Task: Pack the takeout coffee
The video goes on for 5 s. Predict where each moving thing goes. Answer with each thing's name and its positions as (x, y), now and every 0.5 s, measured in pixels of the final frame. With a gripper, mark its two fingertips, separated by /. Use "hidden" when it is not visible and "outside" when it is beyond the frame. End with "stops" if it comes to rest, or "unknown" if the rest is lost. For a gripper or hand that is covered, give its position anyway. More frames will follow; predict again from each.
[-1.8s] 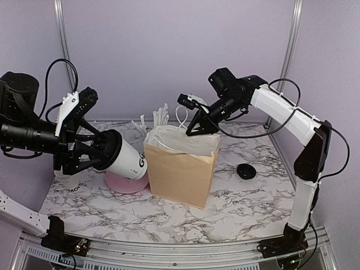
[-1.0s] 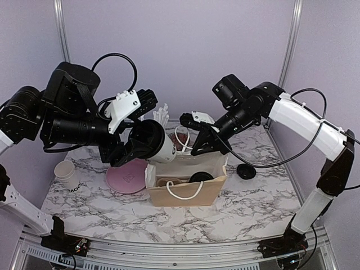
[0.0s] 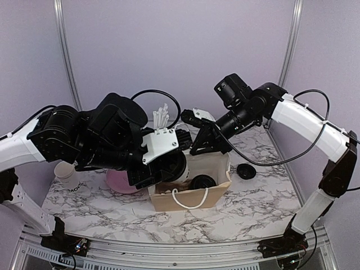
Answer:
white coffee cup with black lid: (173, 167) (178, 182) hidden hidden hidden hidden hidden hidden hidden hidden hidden
brown paper bag with white handles: (190, 181) (190, 181) (192, 194) (190, 200) (186, 202) (183, 202) (181, 203) (178, 205) (176, 207) stops
white coffee cup with black lid: (202, 186) (202, 187) (205, 195) (204, 198) (203, 200) (202, 201) (201, 203) (199, 205) (197, 207) stops
robot's left gripper: (165, 150)/(171, 177) (172, 165)/(176, 191) (179, 189)/(182, 215) (173, 193)/(178, 218) (168, 192)/(170, 216) (167, 189)/(169, 213) (167, 184)/(169, 207) (167, 189)/(167, 211) (169, 189)/(168, 210) stops
robot's right gripper: (191, 154)/(191, 152) (209, 126)/(207, 116) (196, 147)/(196, 140) (189, 164)/(189, 159) (188, 172)/(188, 168) (186, 181)/(187, 177) (185, 189)/(185, 186) (185, 190)/(185, 187) (184, 191)/(184, 188) (184, 193)/(183, 190) (184, 195)/(183, 192)

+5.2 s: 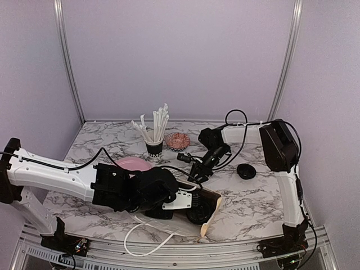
white coffee cup with black lid: hidden (181, 205) (184, 199) (185, 198) (186, 196) hidden hidden (183, 190) stops
brown paper bag with white handles: (177, 205) (187, 201) (193, 193) (191, 190) (192, 188) (189, 193) (190, 193) (190, 186) stops
white coffee cup with black lid: (199, 209) (206, 213) (208, 204) (208, 201) (210, 197) hidden hidden hidden hidden hidden hidden
robot's left gripper: (173, 187)/(173, 208) (180, 192)/(180, 213) (182, 187)/(186, 205) (180, 187)/(185, 205) (181, 184)/(188, 202) (182, 181)/(192, 203) (185, 161)/(196, 186) (186, 137)/(200, 161) (166, 102)/(184, 127) (120, 89)/(136, 93) (135, 107)/(144, 107)
robot's right gripper: (191, 185)/(190, 181) (213, 158)/(215, 153) (217, 159)/(219, 153) (219, 161)/(221, 155) (220, 160)/(221, 154) (220, 159)/(221, 154) (220, 156)/(221, 150) (221, 152)/(222, 146) (226, 144)/(227, 138) (245, 139)/(248, 134) (245, 151)/(248, 146)

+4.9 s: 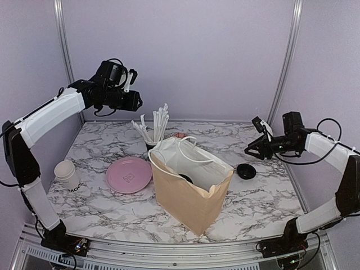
white paper-wrapped straw: (147, 134) (147, 134) (147, 134) (147, 129) (147, 108) (159, 113) (173, 131) (190, 165) (182, 173) (178, 173) (178, 173)
robot's left gripper: (133, 103)/(142, 104) (140, 111)/(148, 112) (144, 113)/(147, 114) (146, 113)/(146, 113) (139, 70)/(139, 70) (149, 71)/(149, 71) (173, 98)/(173, 98) (200, 142)/(203, 144) (157, 101)/(169, 104) (125, 112)/(136, 113) (128, 123)/(136, 122)

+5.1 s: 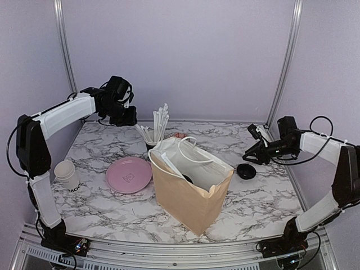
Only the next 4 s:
white paper-wrapped straw: (146, 137) (142, 130) (140, 112) (158, 112) (178, 142) (199, 173) (194, 177) (179, 174) (179, 174)
robot's left gripper: (130, 123)/(136, 123) (132, 118)/(132, 118) (115, 87)/(115, 87) (136, 78)/(136, 78) (165, 101)/(165, 101) (197, 149)/(197, 149) (190, 141)/(201, 152) (118, 86)/(144, 94) (69, 102)/(94, 103)
robot's right gripper: (243, 158)/(246, 154) (243, 158)/(245, 154) (242, 159)/(245, 155) (242, 160)/(244, 155) (242, 160)/(244, 156) (242, 160)/(245, 156) (241, 161)/(244, 157) (249, 133)/(255, 127) (264, 104)/(281, 99)

